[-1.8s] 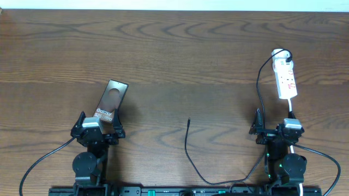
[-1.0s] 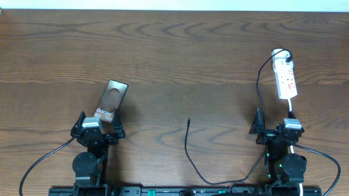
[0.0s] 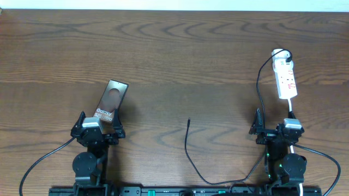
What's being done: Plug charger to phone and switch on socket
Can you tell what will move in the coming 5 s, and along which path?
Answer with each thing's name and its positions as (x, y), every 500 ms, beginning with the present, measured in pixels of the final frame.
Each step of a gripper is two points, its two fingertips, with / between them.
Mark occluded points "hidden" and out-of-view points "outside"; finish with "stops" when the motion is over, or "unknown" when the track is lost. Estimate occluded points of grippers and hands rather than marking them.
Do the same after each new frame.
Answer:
robot's left gripper: (86, 113)/(116, 112) (86, 113)/(116, 112) (87, 117)/(117, 115) (84, 98)/(115, 97) (84, 81)/(115, 84) (87, 88)/(116, 92) (96, 84)/(107, 86) (101, 82)/(103, 82) (88, 76)/(114, 81) (93, 87)/(118, 94) (96, 89)/(119, 97)

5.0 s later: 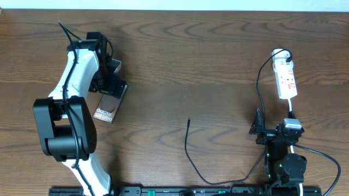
robot's left gripper: (96, 89)/(119, 97) (97, 87)/(120, 95) (97, 89)/(120, 97) (100, 93)/(122, 101) (100, 94)/(122, 101) (102, 97)/(123, 105) (102, 98)/(123, 105) (102, 98)/(124, 105) (104, 98)/(125, 105) (105, 101)/(126, 108) (104, 101)/(127, 106)

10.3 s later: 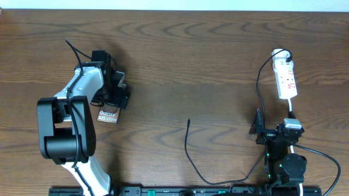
Galaxy S25 Ultra phone: (112, 102) (112, 102) (112, 102) (112, 102) (112, 102) (112, 102) (112, 102) (112, 102) (113, 101) (116, 99) (132, 95)
robot's left gripper: (103, 101)/(125, 107) (105, 101)/(123, 106) (106, 101)/(122, 106) (106, 101)/(122, 105) (106, 101)/(122, 105) (106, 101)/(122, 105) (106, 102)/(122, 106) (105, 98)/(121, 103) (103, 97)/(120, 101) (109, 99)/(125, 101) (126, 97)/(141, 97)

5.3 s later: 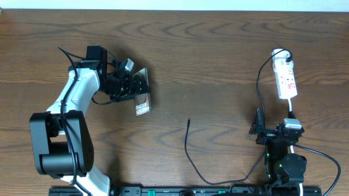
Galaxy S25 Ultra phone: (142, 92) (152, 89) (155, 88) (156, 87) (156, 87) (156, 87) (156, 87) (156, 88) (150, 91) (142, 94) (138, 95)
robot's left gripper: (137, 94)/(150, 90) (149, 94)/(156, 80) (156, 93)/(158, 74) (156, 93)/(158, 74) (156, 94)/(157, 74) (156, 94)/(157, 74) (156, 93)/(158, 73) (155, 94)/(157, 74) (149, 98)/(153, 79) (138, 101)/(144, 84) (135, 103)/(141, 85)
robot's right gripper: (258, 110)/(288, 113) (258, 110)/(288, 113) (258, 110)/(288, 113) (258, 110)/(288, 113) (258, 110)/(288, 113) (258, 109)/(288, 112) (256, 110)/(288, 107) (245, 87)/(273, 83) (221, 66)/(234, 69) (197, 75)/(209, 84) (167, 88)/(180, 95)

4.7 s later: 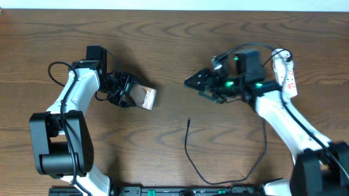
Galaxy S25 Ultra phone: (139, 95) (138, 96) (142, 97) (149, 97) (151, 97) (152, 97) (152, 97) (154, 97) (158, 91) (163, 83) (166, 76)
robot's left gripper: (135, 102)/(142, 85) (135, 104)/(140, 86) (144, 104)/(148, 86) (150, 105)/(154, 87) (151, 105)/(156, 88) (152, 105)/(157, 87) (153, 105)/(158, 87) (153, 105)/(158, 87) (153, 105)/(158, 87) (154, 105)/(160, 81) (139, 70)/(144, 48)
robot's right gripper: (184, 83)/(198, 93) (159, 88)/(172, 93) (151, 94)/(166, 97) (146, 99)/(162, 102) (149, 99)/(159, 101) (149, 101)/(158, 103) (150, 101)/(158, 103) (154, 102)/(156, 102) (155, 102)/(155, 102) (154, 99)/(155, 99) (168, 72)/(168, 72)

